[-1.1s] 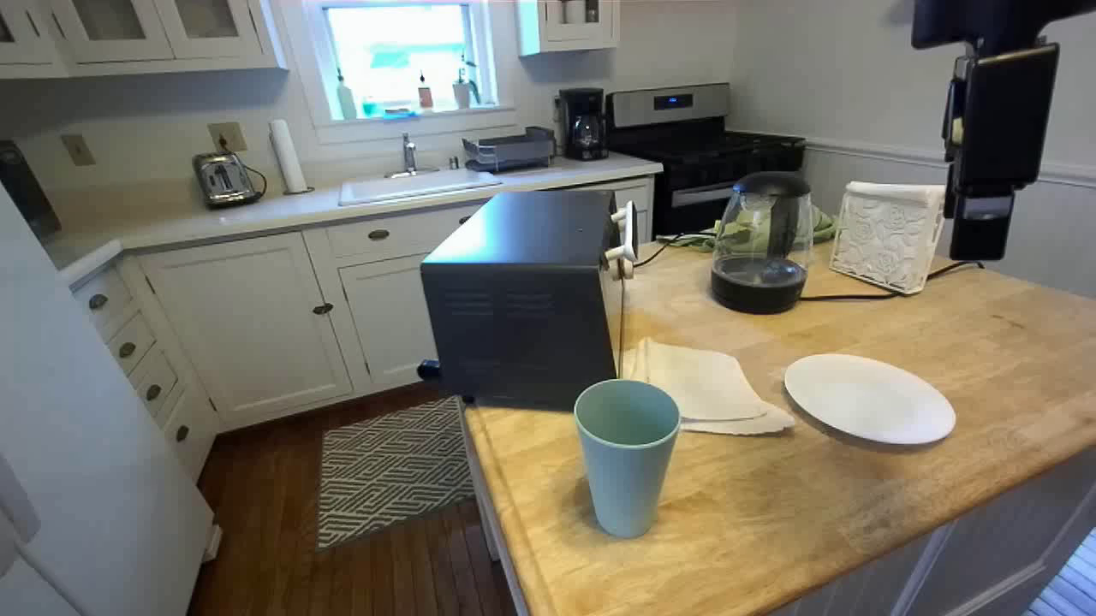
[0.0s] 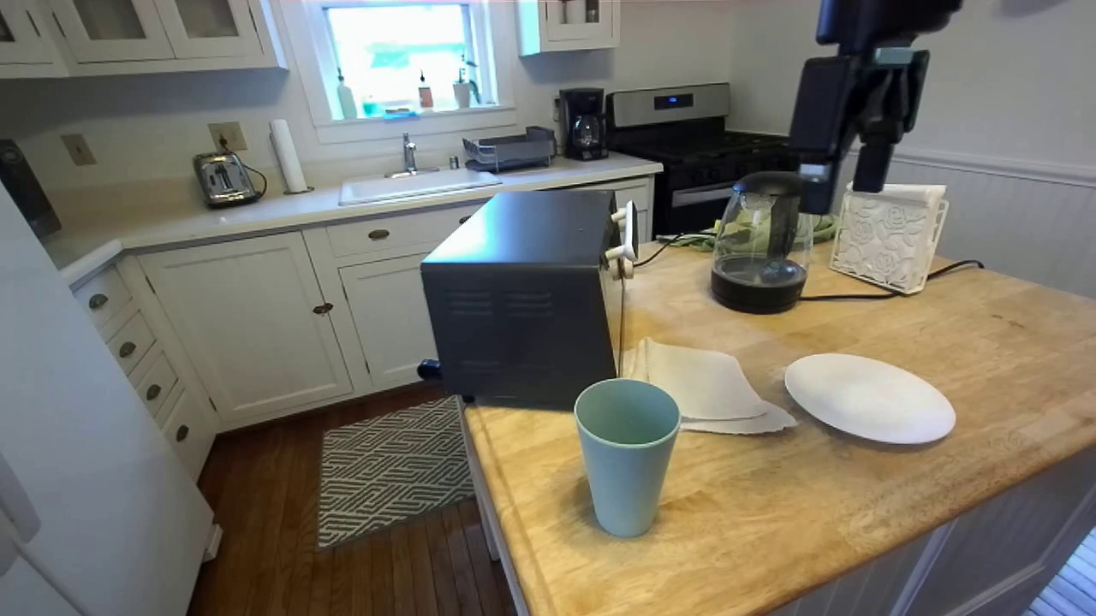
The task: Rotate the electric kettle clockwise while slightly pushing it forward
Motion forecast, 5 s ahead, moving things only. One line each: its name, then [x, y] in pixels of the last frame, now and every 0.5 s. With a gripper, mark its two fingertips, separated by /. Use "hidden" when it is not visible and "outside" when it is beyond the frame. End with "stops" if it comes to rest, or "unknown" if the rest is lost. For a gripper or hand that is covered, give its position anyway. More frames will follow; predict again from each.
gripper: [862, 188]/[813, 208] [792, 162]/[728, 167] [809, 125]/[745, 126] [826, 127]/[762, 127] [830, 134]/[767, 134] [840, 156]/[780, 156] [828, 175]/[771, 173] [808, 188]/[757, 182] [788, 195]/[761, 190] stops

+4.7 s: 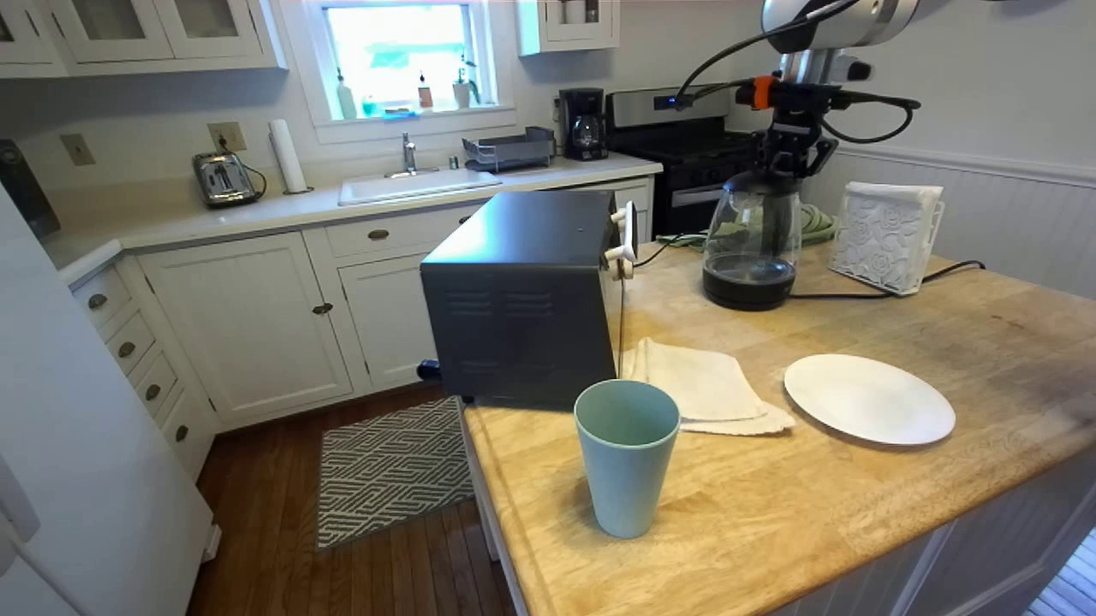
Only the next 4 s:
glass electric kettle: [753, 240] [751, 231] [748, 222] [747, 217] stops
white napkin holder: [885, 236] [881, 235] [877, 235] [871, 233] stops
gripper: [790, 196]/[768, 190] [786, 190]/[768, 183] [788, 183]/[776, 175] [791, 190]/[785, 181] [786, 189]/[783, 181] [777, 187]/[773, 177] [779, 181]/[771, 163] [812, 146]/[792, 132] [852, 77]/[810, 63]

